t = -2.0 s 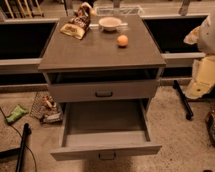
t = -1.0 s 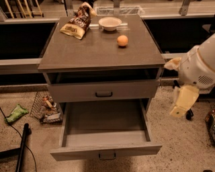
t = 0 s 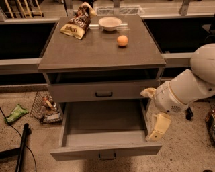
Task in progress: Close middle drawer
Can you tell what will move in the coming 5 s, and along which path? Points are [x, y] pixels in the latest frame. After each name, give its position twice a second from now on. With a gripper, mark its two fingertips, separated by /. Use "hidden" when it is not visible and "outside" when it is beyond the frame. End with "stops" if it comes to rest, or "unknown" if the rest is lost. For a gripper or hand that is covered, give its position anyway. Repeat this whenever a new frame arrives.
gray drawer with black handle: [105, 129] [105, 129] [105, 129] [105, 129] [105, 129] [105, 129] [105, 129] [105, 129] [105, 129] [105, 127] [105, 125]
robot gripper: [141, 94]/[148, 140] [136, 100]/[145, 144] [128, 111]/[140, 156] [125, 123]/[136, 160] [126, 139]/[129, 158] [128, 149]/[130, 155] [128, 152]/[129, 155] [126, 156]/[128, 159] [125, 157]/[127, 160] [125, 154]/[128, 161] [126, 147]/[131, 166]

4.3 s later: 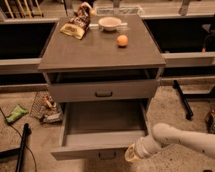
gray drawer with black handle: [105, 128] [105, 126] [105, 123] [105, 121] [105, 120] [105, 120] [105, 119] [105, 117] [105, 116] [105, 113] [104, 108]
robot gripper: [125, 157]/[127, 160] [126, 150]/[130, 164] [126, 143]/[133, 169] [126, 140]/[133, 171] [125, 144]/[128, 169] [127, 144]/[129, 153] [128, 140]/[129, 143] [128, 137]/[129, 140] [128, 134]/[129, 139] [128, 127]/[130, 142] [130, 117]/[132, 144]

